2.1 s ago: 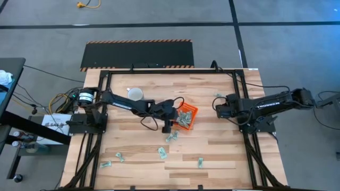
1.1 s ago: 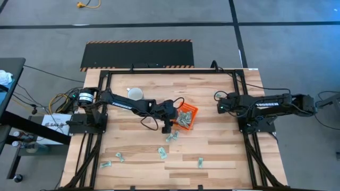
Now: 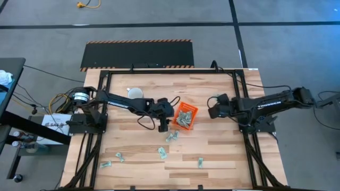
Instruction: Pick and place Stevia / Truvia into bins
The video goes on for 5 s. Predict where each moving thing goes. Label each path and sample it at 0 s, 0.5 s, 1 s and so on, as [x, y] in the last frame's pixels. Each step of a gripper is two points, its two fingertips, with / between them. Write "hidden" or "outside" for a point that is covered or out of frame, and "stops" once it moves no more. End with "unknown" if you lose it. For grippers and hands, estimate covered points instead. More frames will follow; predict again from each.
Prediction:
robot's left gripper: [172, 115]/[172, 120] [165, 120]/[165, 126] [163, 127]/[162, 133] [164, 129]/[164, 134] [166, 130]/[167, 136] [165, 127]/[166, 133] [163, 119]/[162, 125] [168, 124]/[164, 129] [171, 127]/[167, 132] [169, 129]/[166, 134] [167, 132]/[167, 132]
robot's right gripper: [218, 105]/[218, 105] [197, 117]/[197, 117] [191, 118]/[192, 117] stops

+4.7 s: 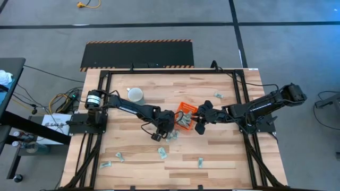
robot's left gripper: [168, 130]/[167, 133] [167, 133]/[167, 133] [174, 126]/[174, 127] [187, 120]/[187, 120] [186, 118]/[186, 119] [185, 115]/[184, 118] [173, 113]/[172, 117] [168, 118]/[166, 122] stops
robot's right gripper: [191, 118]/[192, 115] [191, 118]/[192, 115] [191, 117]/[192, 114] [193, 111]/[195, 108] [196, 106]/[199, 104] [199, 104]/[201, 102] [200, 98]/[202, 96] [211, 93]/[214, 91] [216, 95]/[218, 93] stops

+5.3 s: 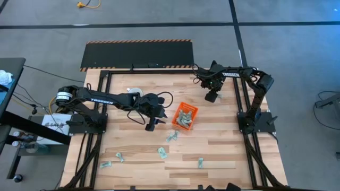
green sweetener packet: [218, 95] hidden hidden hidden hidden [185, 115] stops
green sweetener packet: [169, 138] [169, 138] [169, 138] [169, 138] [169, 138] [169, 138] [169, 138] [169, 138] hidden hidden [173, 131]
robot's left gripper: [167, 118]/[166, 123] [167, 118]/[166, 123] [168, 118]/[166, 123] [167, 118]/[166, 123] [167, 123]/[165, 128] [167, 133]/[166, 137] [167, 136]/[167, 140] [168, 137]/[168, 141] [169, 135]/[169, 140] [168, 135]/[168, 137] [168, 134]/[168, 134]
robot's right gripper: [215, 96]/[217, 91] [219, 97]/[221, 93] [219, 98]/[219, 96] [214, 96]/[215, 96] [191, 103]/[191, 102] [186, 112]/[186, 110] [193, 110]/[194, 108] [205, 107]/[206, 104] [209, 110]/[211, 107] [205, 116]/[208, 114] [204, 121]/[207, 119]

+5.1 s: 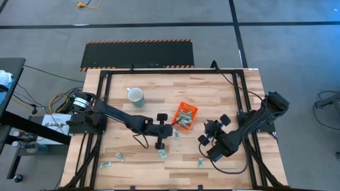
green sweetener packet: [173, 131] [181, 117] [182, 116] [182, 117] stops
green sweetener packet: [200, 162] [200, 162] [200, 162] [200, 162] [200, 162] [200, 162] [200, 162] [197, 160] [196, 159] hidden [179, 120]
robot's left gripper: [171, 132]/[171, 132] [181, 116]/[181, 116] [183, 117]/[183, 118] [181, 113]/[181, 118] [176, 115]/[176, 119] [176, 115]/[176, 119] [176, 114]/[176, 119] [176, 114]/[176, 119] [175, 114]/[175, 119] [164, 120]/[163, 125] [160, 138]/[158, 143]
robot's right gripper: [204, 122]/[207, 120] [204, 126]/[206, 124] [203, 127]/[205, 124] [203, 131]/[205, 128] [203, 162]/[205, 159] [202, 165]/[205, 162] [201, 168]/[206, 164] [200, 165]/[204, 162] [200, 160]/[200, 159] [201, 149]/[201, 149] [192, 125]/[192, 125]

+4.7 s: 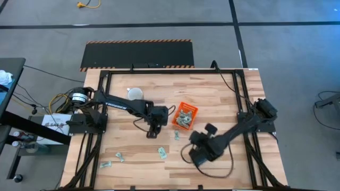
green sweetener packet: [162, 153] [162, 153] [162, 153] [162, 153] [162, 153] [163, 154] [166, 151] [177, 135] [183, 122] [184, 116] [184, 113]
robot's left gripper: [161, 126]/[160, 130] [161, 143]/[159, 148] [162, 146]/[159, 150] [161, 145]/[158, 150] [162, 148]/[159, 152] [162, 150]/[159, 154] [163, 151]/[163, 151] [168, 140]/[168, 140] [184, 112]/[184, 112] [181, 108]/[181, 110] [177, 121]/[175, 126]
robot's right gripper: [198, 137]/[198, 137] [191, 120]/[191, 120] [189, 114]/[191, 110] [190, 111]/[193, 105] [205, 115]/[209, 110] [208, 124]/[212, 119] [206, 126]/[210, 122] [206, 127]/[209, 123] stops

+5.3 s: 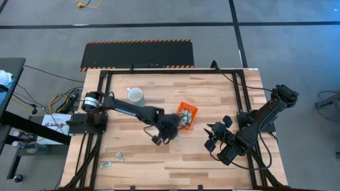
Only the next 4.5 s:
green sweetener packet: [176, 135] hidden hidden hidden hidden hidden hidden [188, 120] [187, 120] [185, 119]
robot's left gripper: [174, 133]/[171, 137] [180, 138]/[177, 141] [178, 134]/[174, 137] [179, 136]/[175, 139] [178, 136]/[175, 139] [175, 138]/[175, 139] [176, 138]/[176, 138] [189, 120]/[189, 120] [186, 113]/[186, 114] [173, 113]/[173, 118]

